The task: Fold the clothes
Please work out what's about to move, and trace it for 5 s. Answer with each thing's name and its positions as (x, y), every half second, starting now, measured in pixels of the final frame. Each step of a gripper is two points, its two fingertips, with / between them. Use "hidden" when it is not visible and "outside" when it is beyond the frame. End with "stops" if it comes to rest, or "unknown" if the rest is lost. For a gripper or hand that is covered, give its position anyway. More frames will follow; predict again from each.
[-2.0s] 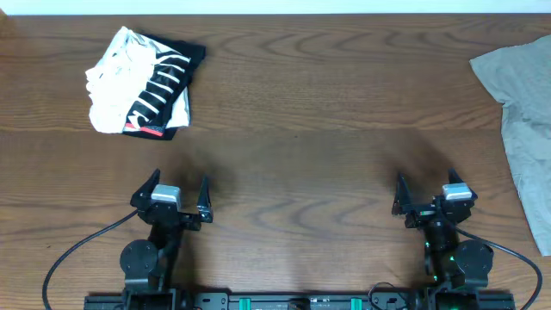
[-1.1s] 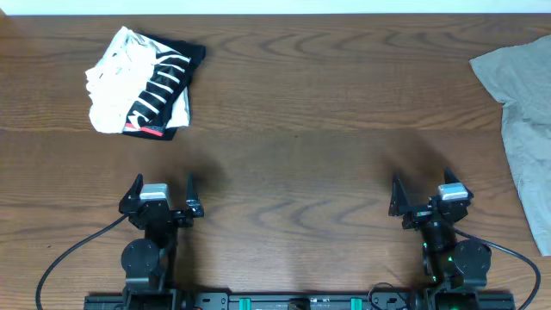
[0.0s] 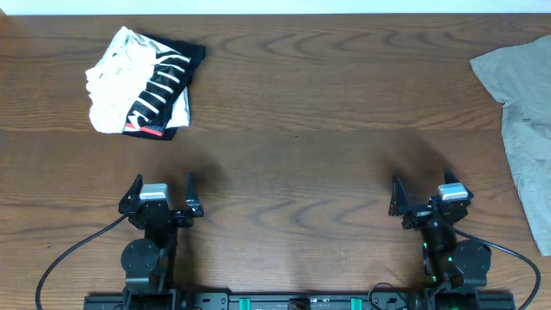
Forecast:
robot's right gripper: (395, 175)/(441, 169) (395, 175)/(441, 169) (395, 175)/(441, 169) (395, 175)/(441, 169) (395, 175)/(442, 169) (413, 168)/(462, 168) (465, 150)/(525, 162) (440, 149)/(496, 155) (469, 157)/(512, 186) (530, 189)/(549, 224) (543, 216)/outside

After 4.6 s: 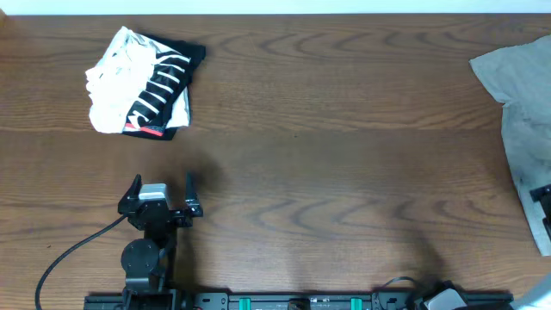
khaki shorts: (530, 121) (530, 121) (530, 121) (530, 121) (530, 121) (530, 121) (530, 120) (527, 123) (502, 128) (427, 121) (348, 119)
robot's right gripper: (540, 193)/outside (543, 218)/(549, 245) (540, 226)/(545, 257) outside outside/(549, 271) outside (549, 230)/(546, 239) (538, 210)/(538, 210) (449, 158)/(449, 158) (324, 111)/(325, 112) (264, 105)/(280, 113)

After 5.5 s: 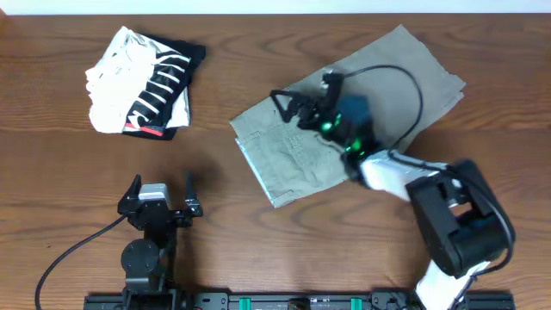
robot's left gripper: (143, 175)/(189, 173) (143, 175)/(189, 173) (143, 175)/(189, 173) (143, 175)/(189, 173) (161, 167)/(207, 174) (180, 137)/(222, 145) (203, 116)/(237, 118) (213, 122)/(243, 123) (228, 123)/(257, 127) (231, 122)/(256, 126) (235, 121)/(251, 123)
robot's right gripper: (276, 93)/(297, 98) (323, 116)/(354, 123) (358, 128)/(394, 136) (379, 127)/(416, 137) (385, 128)/(423, 138) (417, 126)/(456, 141) (418, 130)/(458, 144) stops

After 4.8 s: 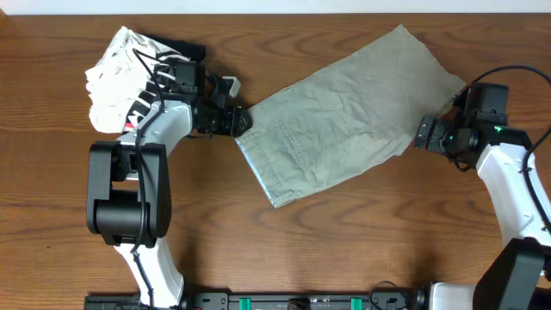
khaki shorts: (348, 119) (348, 119) (350, 123) (352, 127) (355, 131) (352, 175) (352, 185) stops
robot's left gripper: (235, 121)/(251, 123) (243, 122)/(244, 122) (255, 110)/(256, 110) (302, 144)/(303, 144) (350, 214)/(351, 215) (376, 276)/(376, 278) (377, 272)/(379, 279) (366, 252)/(382, 285) (285, 180)/(299, 186) (266, 199)/(266, 200) (256, 213)/(257, 213)
robot's right gripper: (417, 134)/(457, 148) (417, 134)/(457, 148) (419, 134)/(459, 147) (443, 138)/(484, 157) (454, 139)/(495, 161) (454, 139)/(495, 162) (453, 138)/(493, 161) (452, 138)/(493, 161) (445, 138)/(485, 159) (439, 137)/(479, 156) (437, 136)/(477, 155)

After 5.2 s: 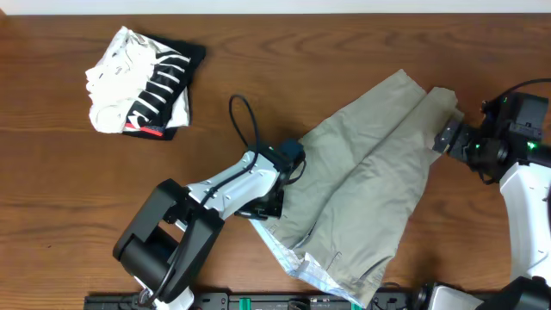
khaki shorts: (352, 186) (353, 186) (354, 182) (353, 167) (355, 166) stops
robot's left gripper: (254, 217)/(255, 217) (258, 212)/(259, 212) (259, 204)/(260, 204) (257, 160)/(257, 159) (260, 150)/(260, 150) stops
robot's right gripper: (437, 136)/(476, 155) (437, 136)/(476, 155) (437, 136)/(476, 155) (438, 136)/(477, 155) (472, 141)/(502, 165) (465, 154)/(479, 171) (466, 149)/(476, 160) (471, 147)/(477, 153) (470, 149)/(476, 155) (469, 147)/(475, 153) (464, 146)/(471, 153)

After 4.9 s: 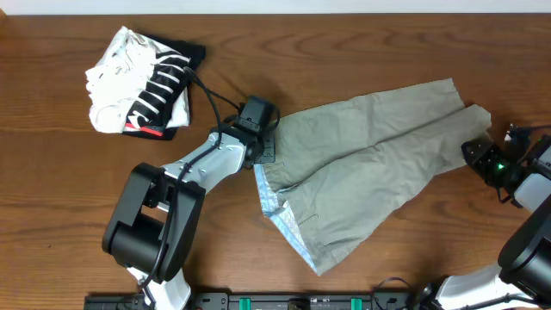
khaki shorts: (358, 164) (358, 164) (360, 165) (368, 170) (371, 176) (372, 179) (370, 179) (370, 179) (370, 179) (370, 179) (375, 169)
robot's left gripper: (259, 150)/(260, 150) (259, 150)/(260, 150) (259, 151)/(260, 151) (260, 146)/(262, 146) (259, 129)/(260, 129) (243, 113)/(244, 112) (252, 103)/(253, 103) (277, 125)/(278, 125) (279, 154)/(280, 154) (284, 163)/(285, 163) (297, 140)/(298, 140)
robot's right gripper: (464, 146)/(470, 152) (466, 147)/(471, 153) (468, 154)/(468, 154) (487, 181)/(487, 181) (487, 209)/(487, 209) (480, 223)/(480, 223) (475, 228)/(475, 228) (464, 219)/(464, 219) (464, 214)/(464, 214) stops

